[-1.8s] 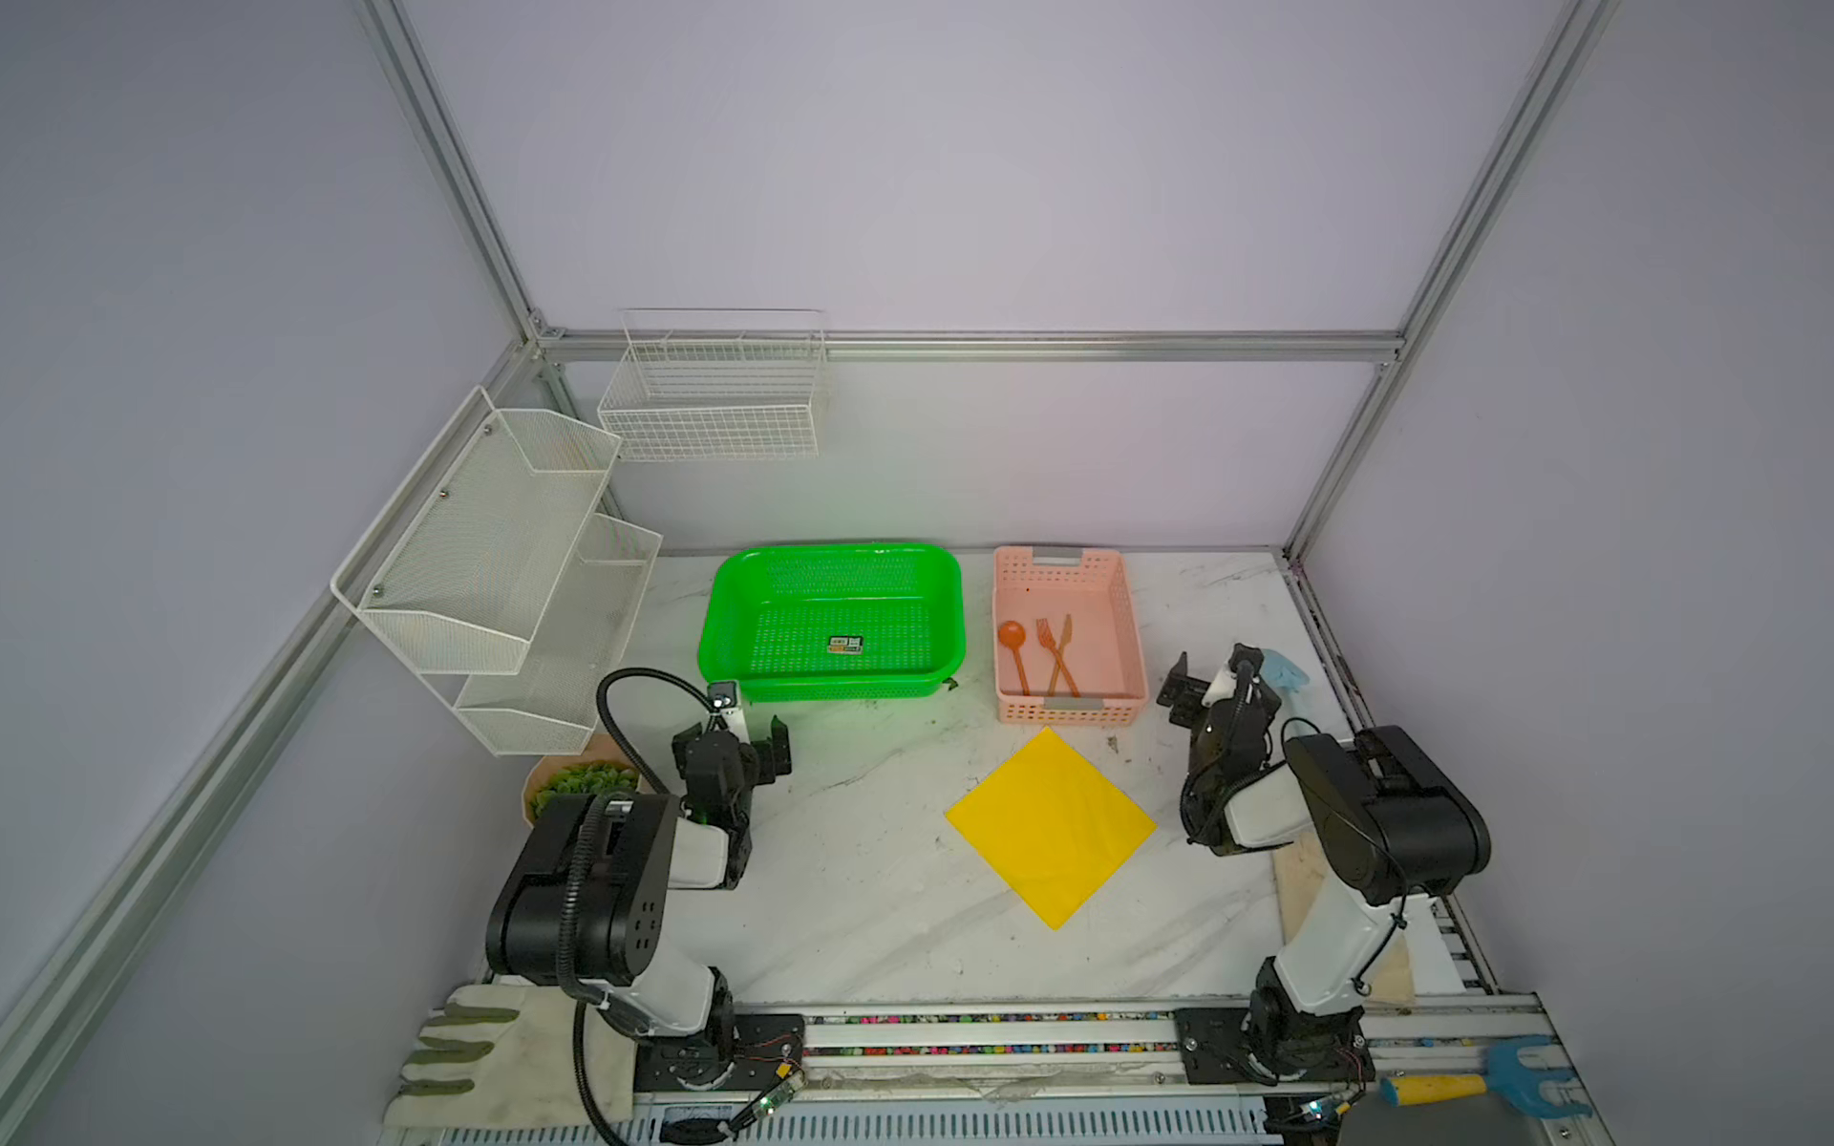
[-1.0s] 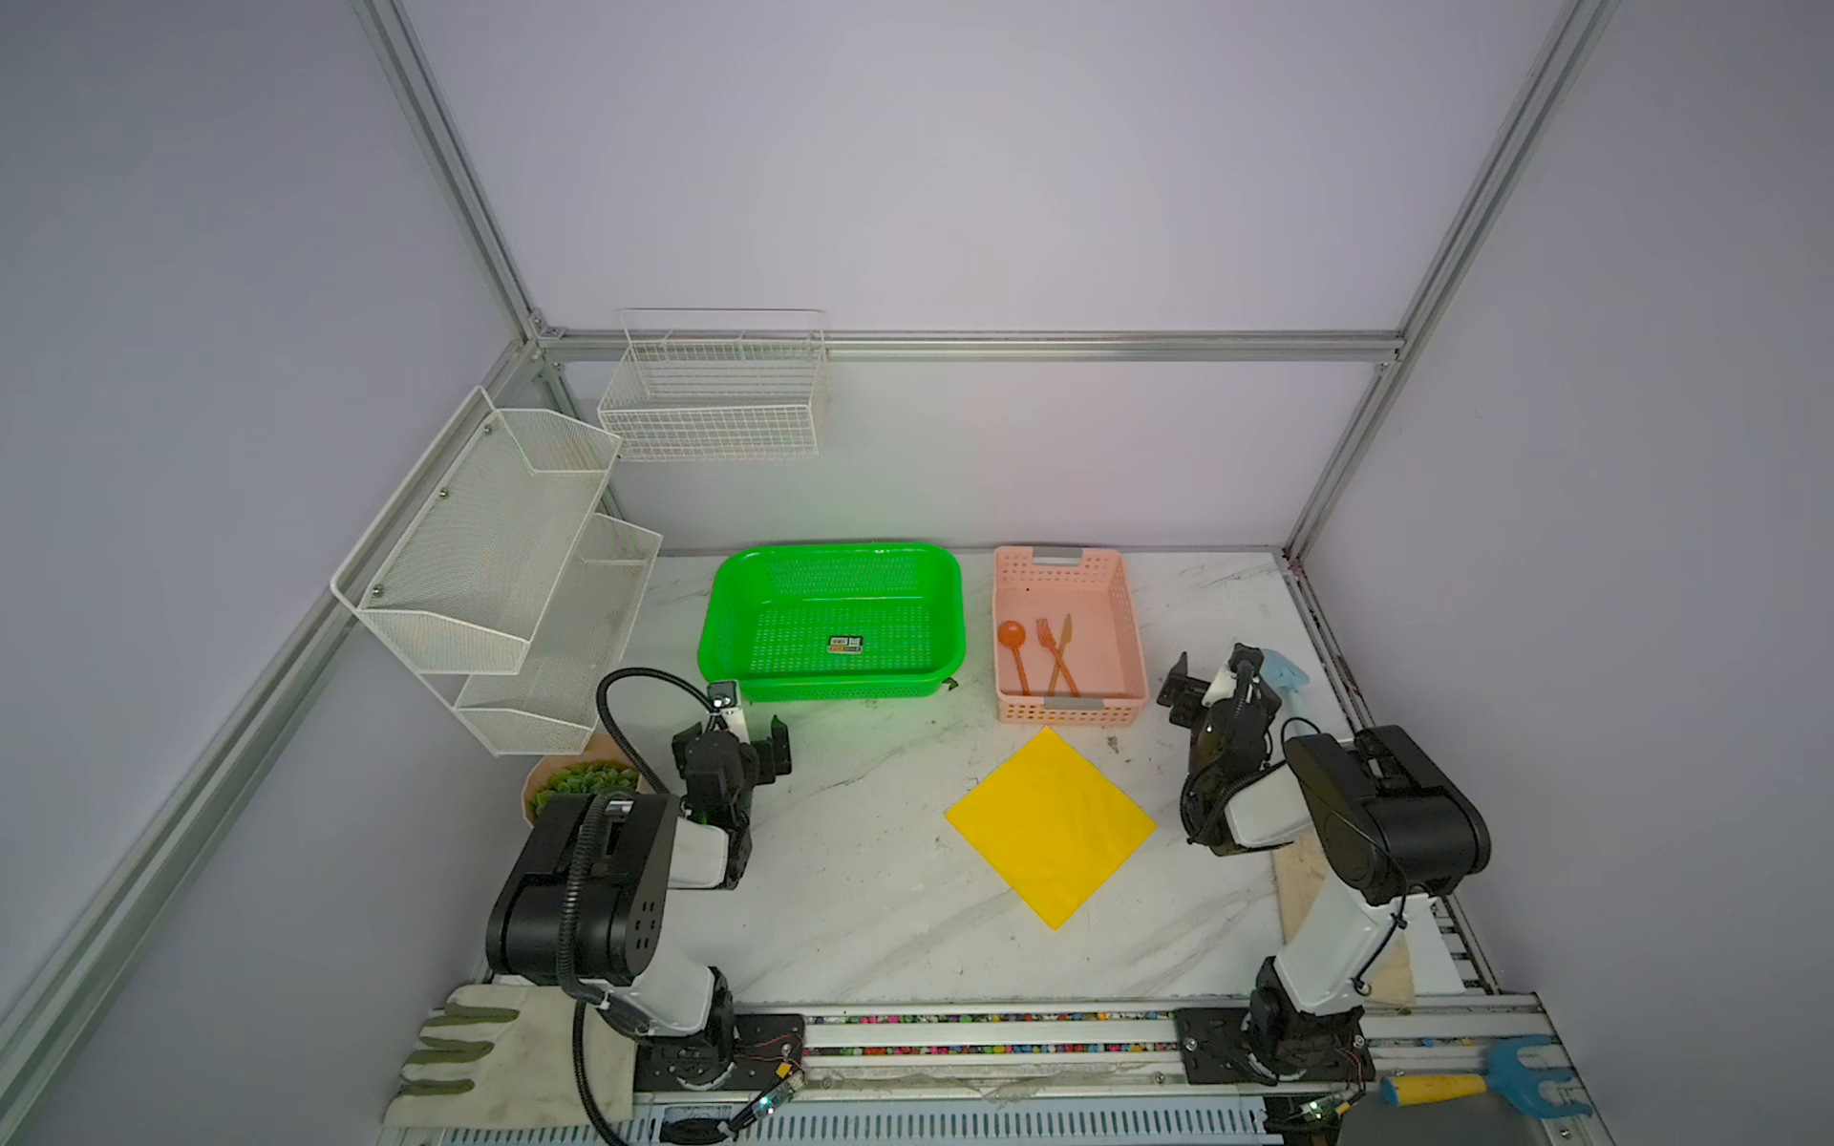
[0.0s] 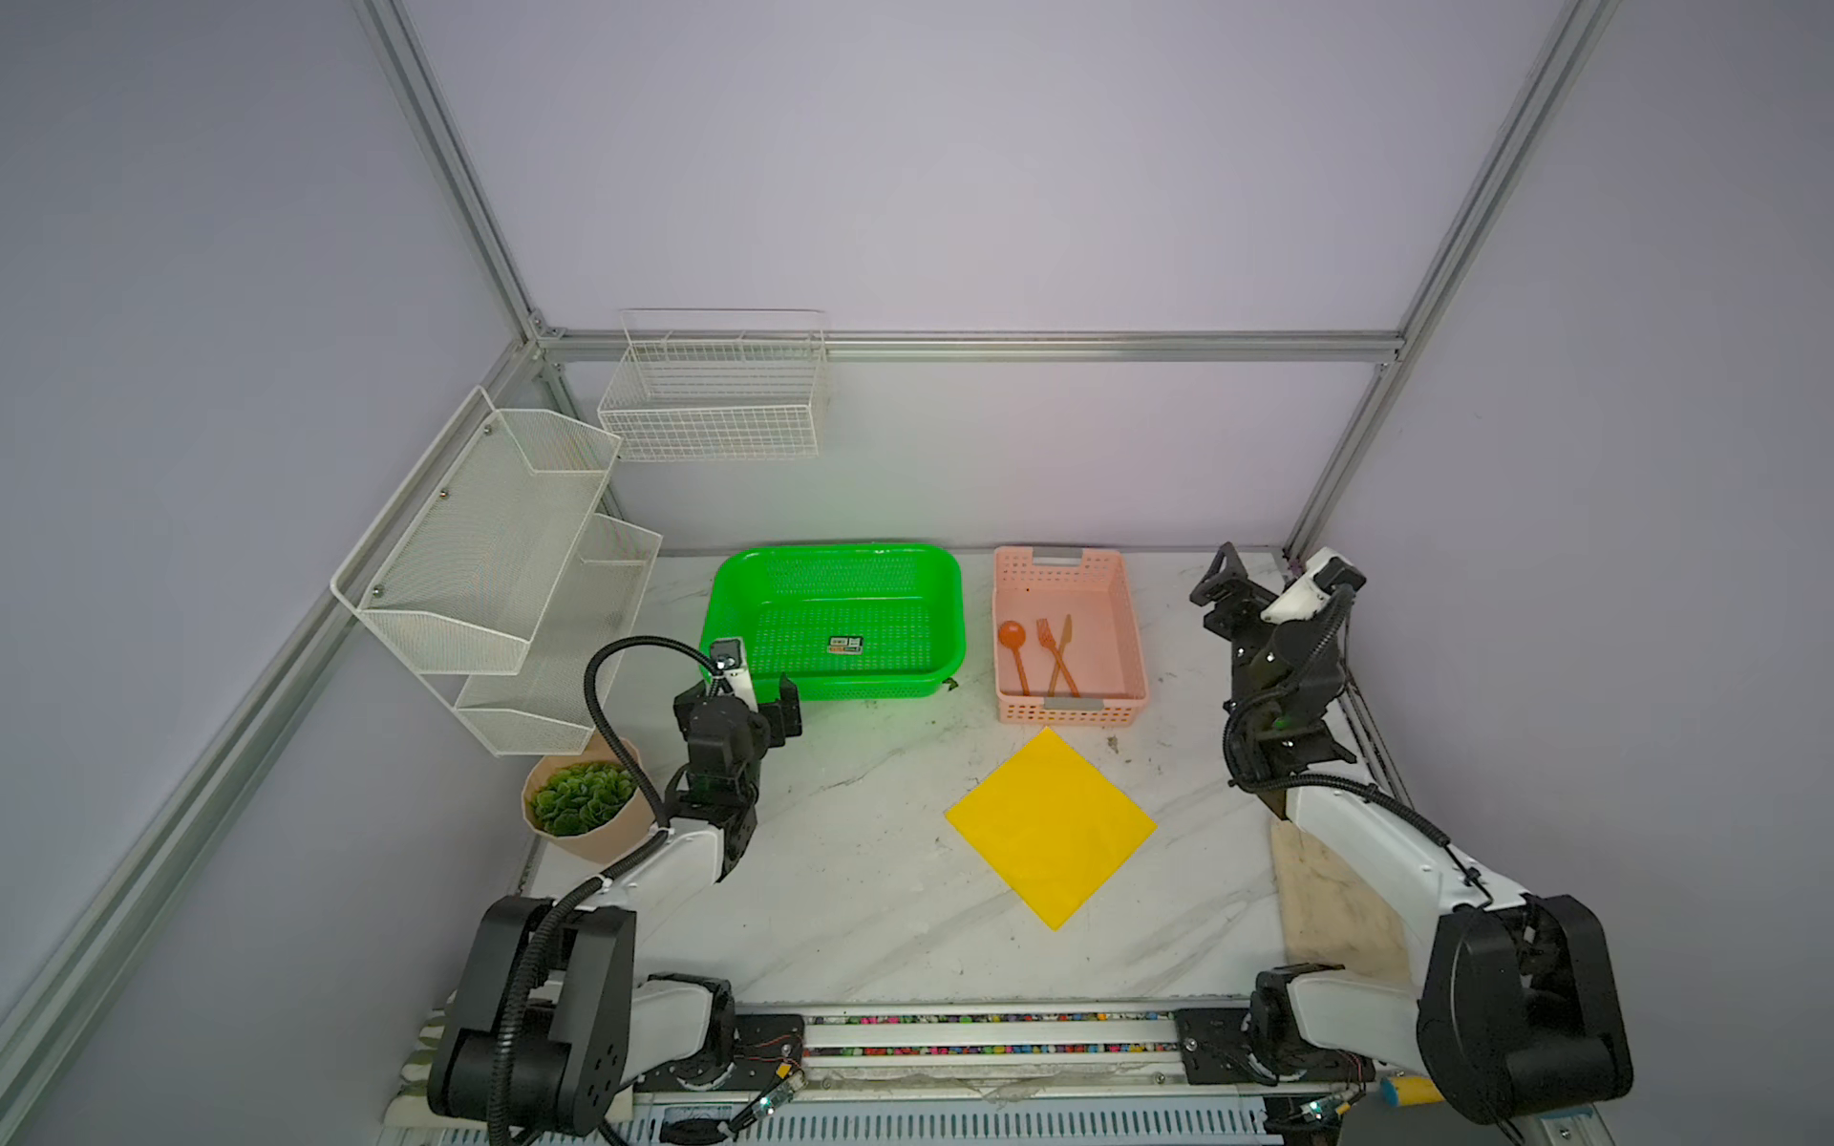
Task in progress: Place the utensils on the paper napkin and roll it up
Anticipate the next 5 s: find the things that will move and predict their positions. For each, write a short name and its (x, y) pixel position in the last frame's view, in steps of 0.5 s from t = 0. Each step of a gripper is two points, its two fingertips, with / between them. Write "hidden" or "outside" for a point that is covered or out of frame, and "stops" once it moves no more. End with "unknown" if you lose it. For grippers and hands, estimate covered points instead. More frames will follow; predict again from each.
orange plastic fork: (1057, 656) (1057, 656) (1057, 656) (1057, 656) (1057, 656) (1057, 656) (1061, 642) (1089, 586) (1065, 687) (1060, 785) (1055, 804)
robot's left gripper: (706, 683)/(781, 677) (804, 664)/(878, 666) (854, 693)/(924, 697) (860, 695)/(929, 697) stops
robot's right gripper: (1224, 548)/(1286, 582) (1092, 554)/(1146, 562) (1055, 616)/(1088, 613) (1057, 651)/(1081, 647) (1057, 672)/(1079, 667) (1057, 672)/(1070, 669) (1059, 665)/(1064, 664) (1076, 584)/(1082, 584) (1070, 676)/(1076, 677) (1060, 796)/(1066, 797) (1049, 803)/(1055, 803)

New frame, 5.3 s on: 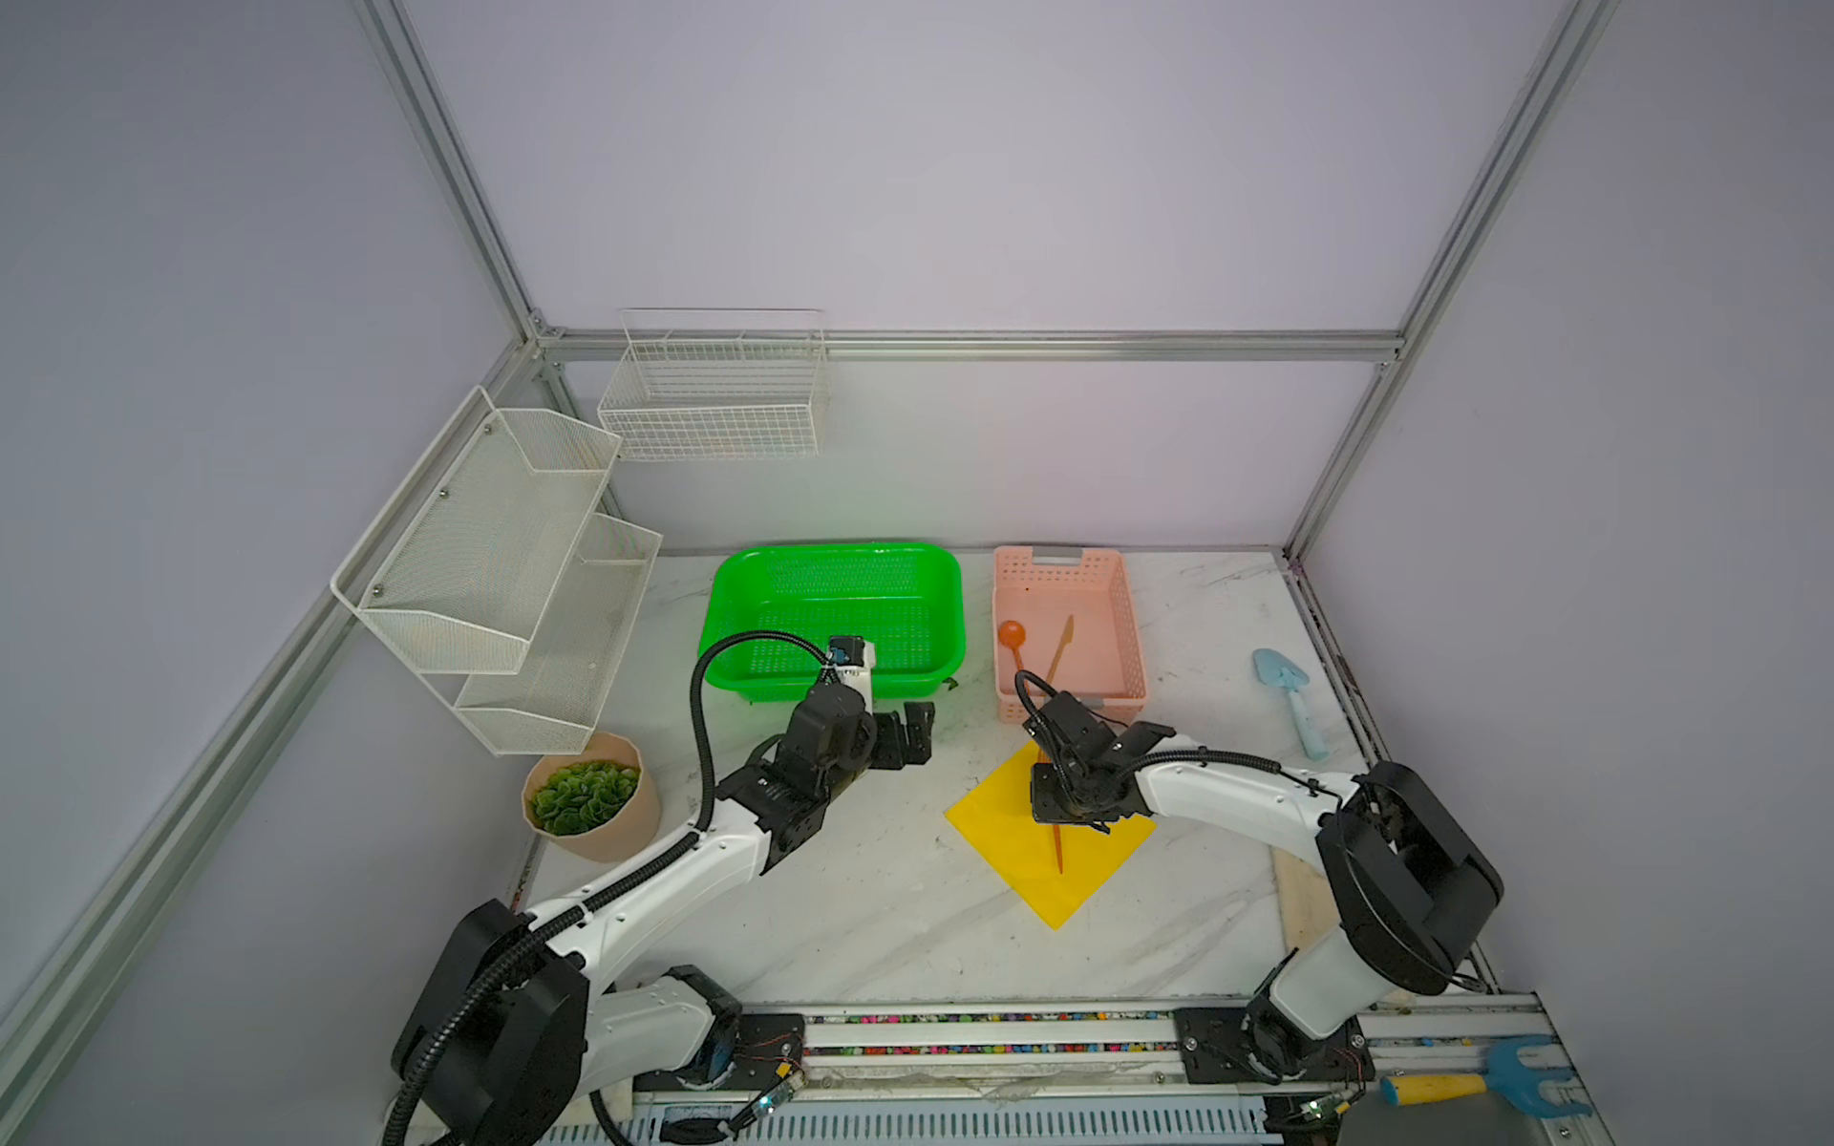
robot's right gripper: (1049, 802)/(1055, 802) (1048, 800)/(1054, 800) (1047, 798)/(1053, 798) (1046, 799)/(1053, 799) (1041, 799)/(1064, 801) (1031, 662)/(1057, 665) (1052, 611)/(1073, 614) (1044, 639)/(1063, 642) (1046, 648)/(1064, 650) (1051, 641)/(1055, 642) (1076, 570)/(1081, 570)

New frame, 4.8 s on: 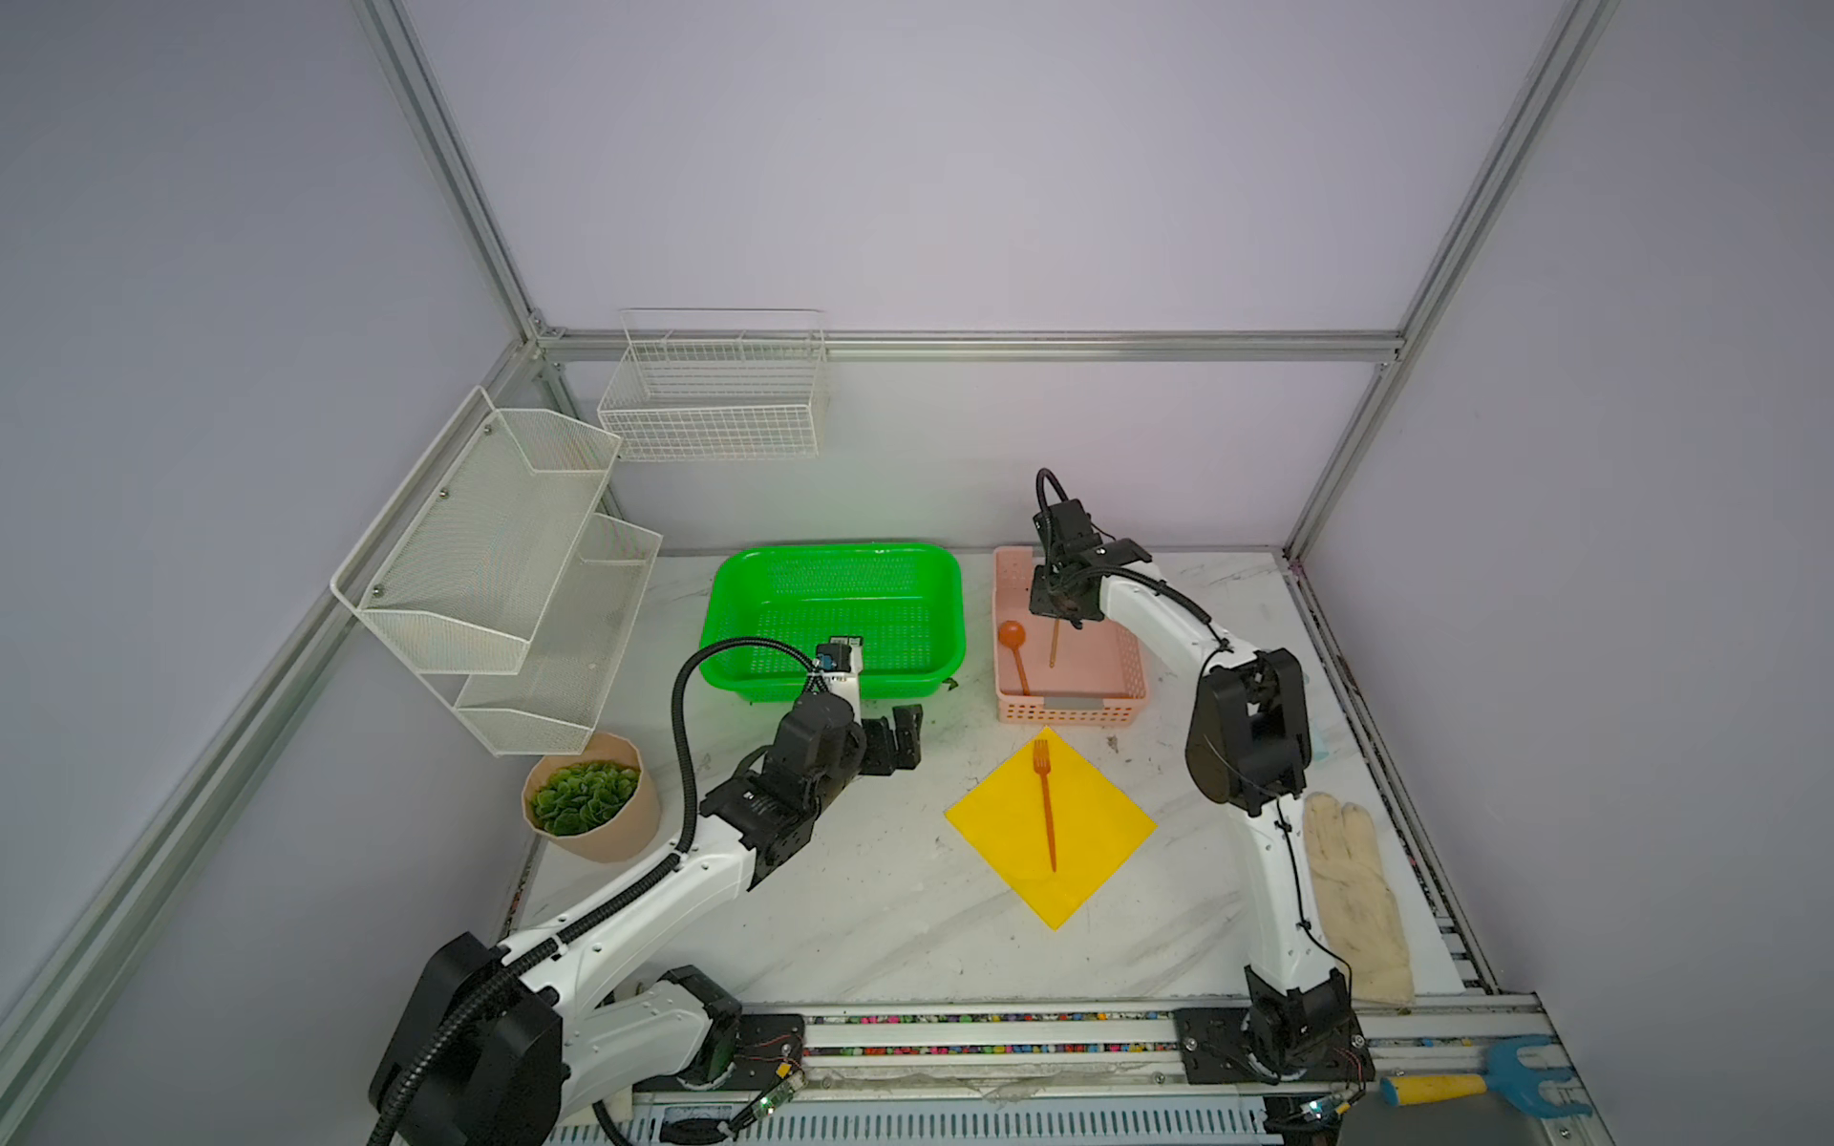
orange plastic knife: (1057, 616) (1080, 670) (1089, 791) (1075, 796) stops
robot's right gripper: (1058, 599)/(1062, 599) (1077, 646)/(1082, 646) (1083, 773)/(1086, 772) (1063, 785)/(1067, 785) (1060, 784)/(1064, 784) (1061, 786)/(1064, 786) (1059, 785)/(1065, 785) (1056, 774)/(1078, 774) (1023, 605)/(1050, 607) (1013, 646)/(1035, 645) (1010, 662)/(1029, 660)

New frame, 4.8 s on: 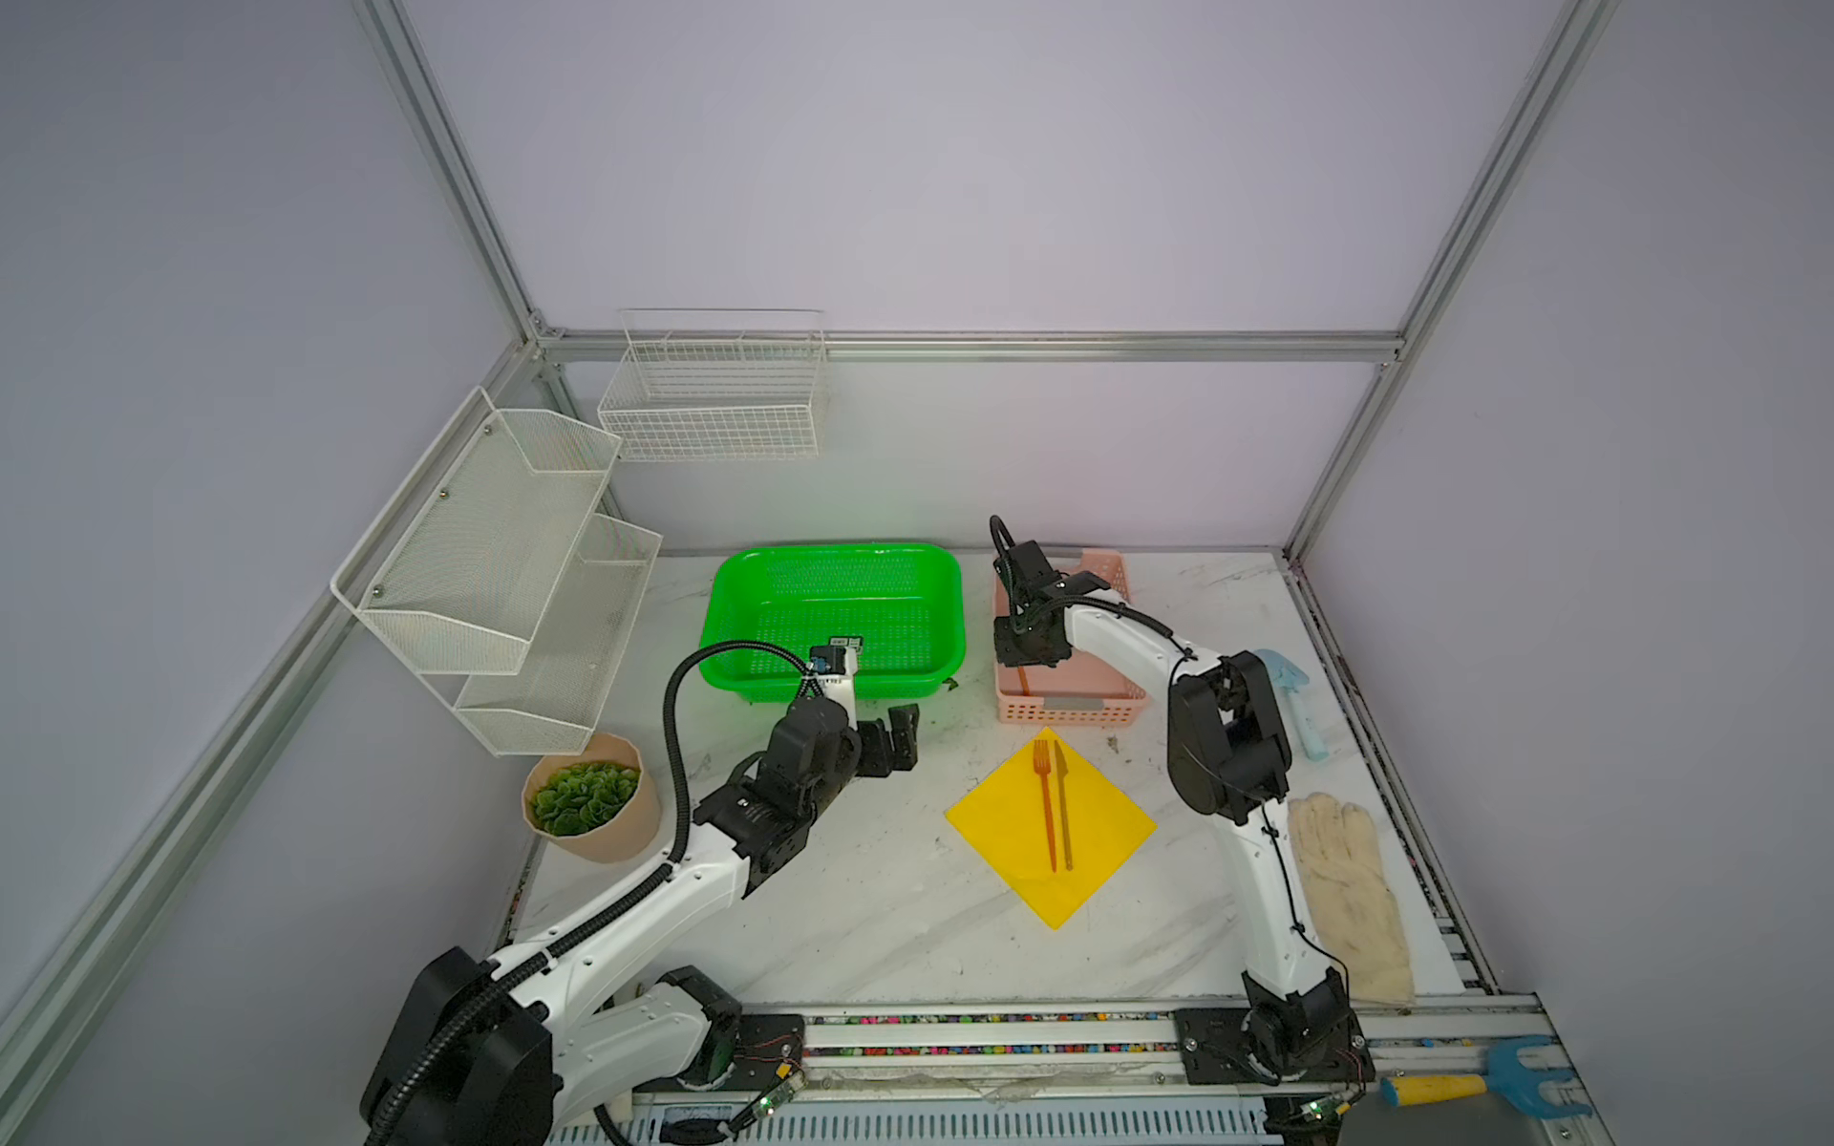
orange plastic spoon: (1014, 650) (1017, 650) (1021, 650) (1023, 650) (1023, 650) (1023, 650) (1027, 652) (1031, 653) (1050, 607) (1065, 664) (1049, 776)
robot's right gripper: (1009, 651)/(1029, 649) (1014, 659)/(1026, 658) (1024, 653)/(1026, 653) (1039, 604)/(1041, 604) (1016, 625)/(1048, 623) (1017, 651)/(1040, 649) (1022, 655)/(1033, 654) (1028, 650)/(1033, 650) (1042, 591)/(1047, 591) (1070, 646)/(1076, 646) (1045, 780)/(1050, 780)

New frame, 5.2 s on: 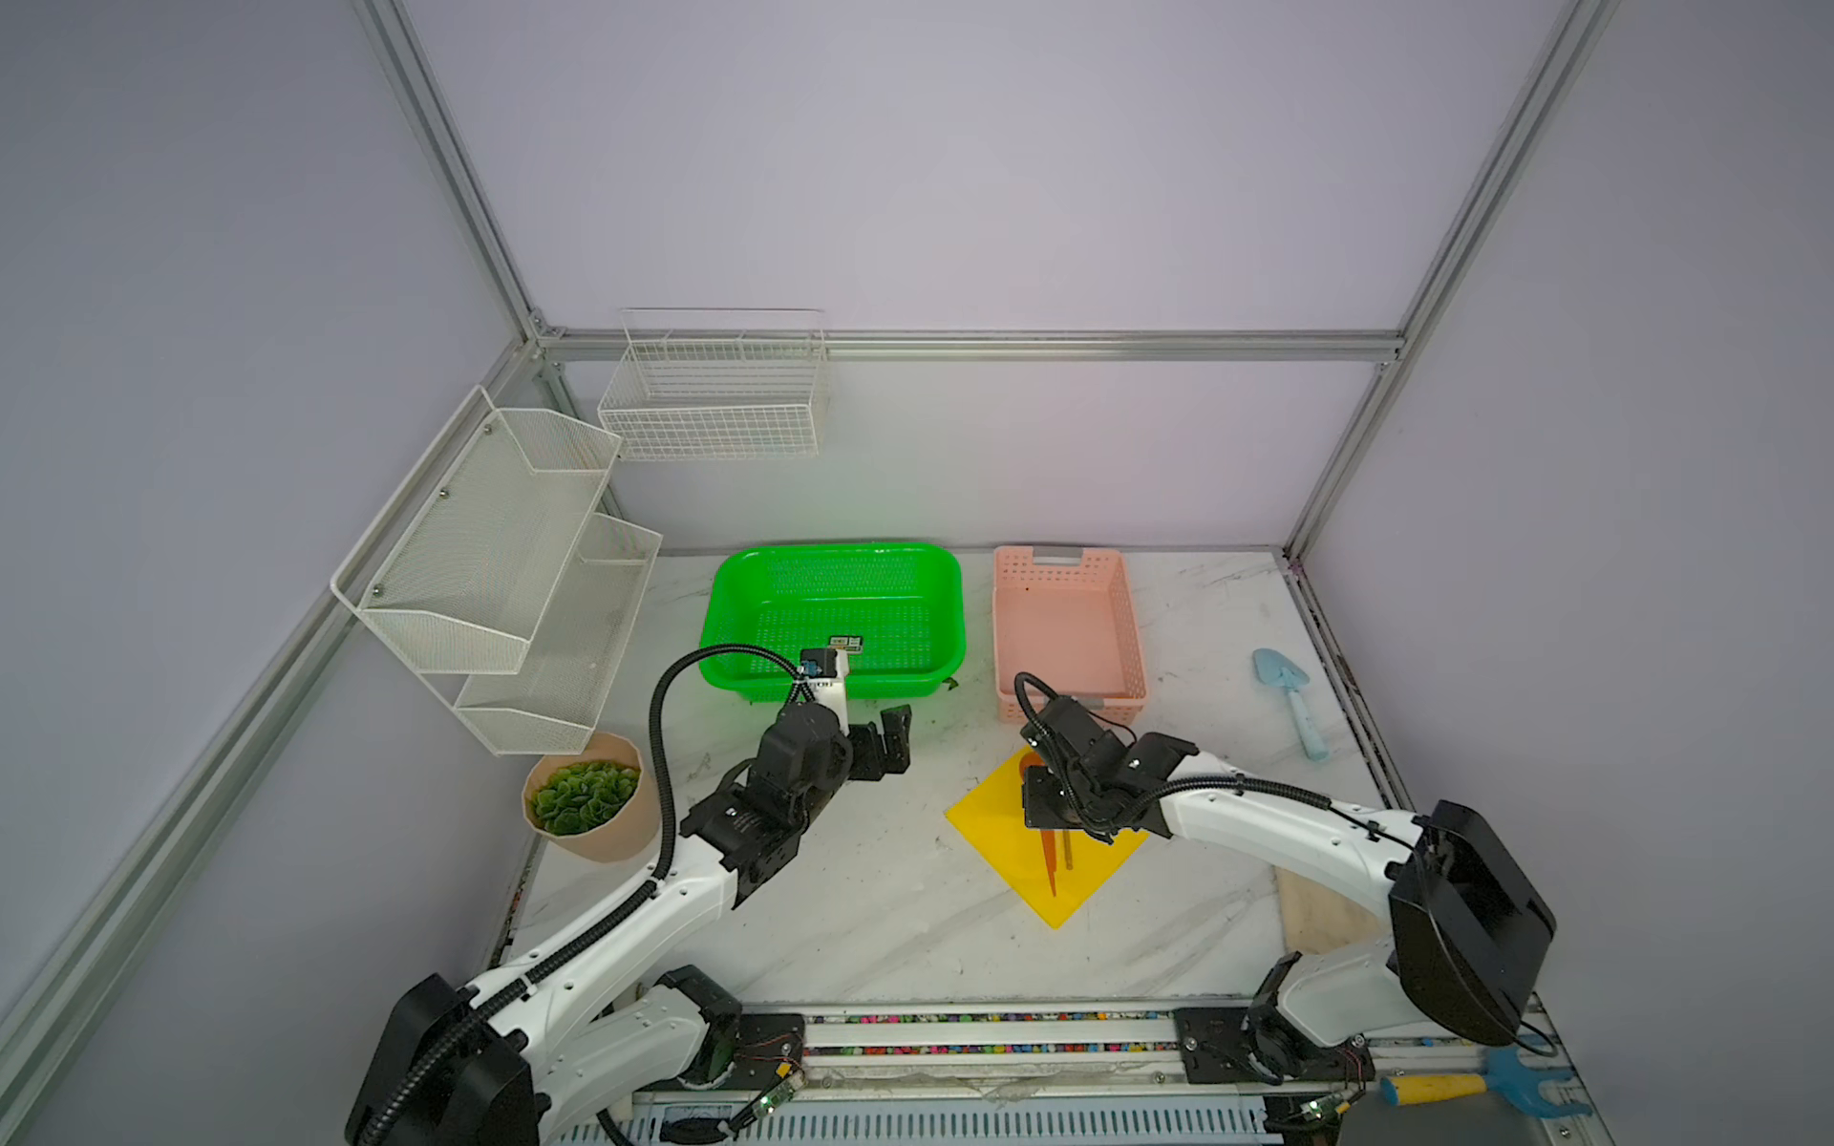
robot's left gripper: (837, 710)/(908, 711) (837, 710)/(908, 711) (838, 711)/(909, 713) (838, 713)/(909, 714) (838, 713)/(909, 714) (838, 713)/(909, 714) (853, 717)/(923, 724) (1004, 835)/(1035, 901) (1039, 908)/(1049, 969) (1054, 906)/(1061, 954) (1057, 895)/(1062, 929)
robot's right gripper: (1036, 800)/(1041, 801) (1023, 800)/(1028, 800) (1026, 790)/(1031, 790) (1033, 784)/(1038, 784) (1031, 784)/(1040, 785) (1028, 772)/(1049, 773) (1059, 741)/(1091, 734) (1103, 652)/(1155, 656) (1138, 660)/(1184, 674) (1136, 672)/(1180, 688) (1144, 674)/(1189, 690)

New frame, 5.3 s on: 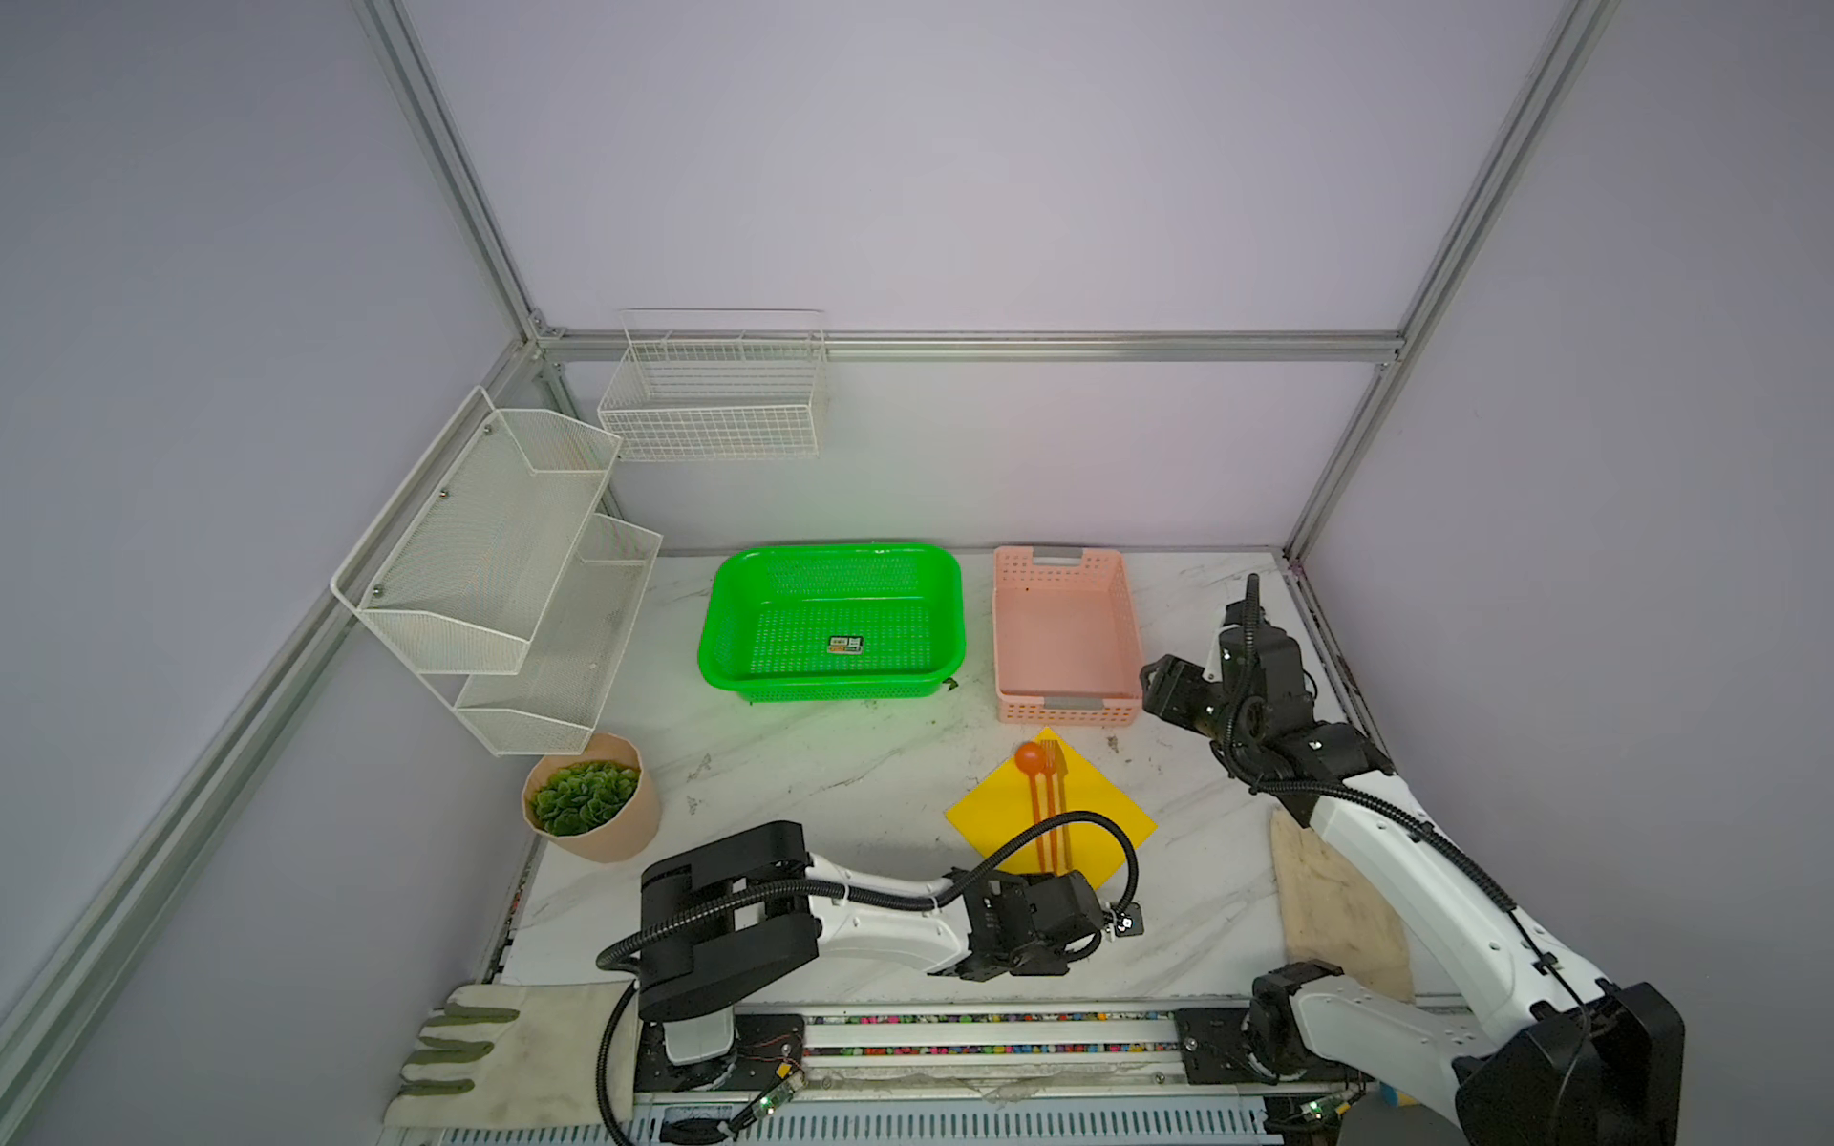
robot's left gripper: (1058, 900)/(1061, 924) (1059, 906)/(1059, 913) (1056, 890)/(1057, 896) (1059, 873)/(1060, 878) (1065, 849)/(1066, 854) (1061, 838)/(1062, 844) (1064, 828)/(1067, 841) (1061, 821)/(1067, 842) (1050, 816)/(1056, 836) (1038, 818)/(1046, 839) (1052, 810)/(1062, 830)
robot's right gripper: (1146, 670)/(1190, 687) (1149, 669)/(1191, 687) (1148, 683)/(1186, 700) (1142, 695)/(1178, 711) (1131, 714)/(1165, 728) (1144, 726)/(1152, 730) (1130, 774)/(1132, 775) (1122, 796)/(1124, 797) (1108, 815)/(1110, 816) (1094, 815)/(1095, 815) (1102, 847)/(1104, 847)

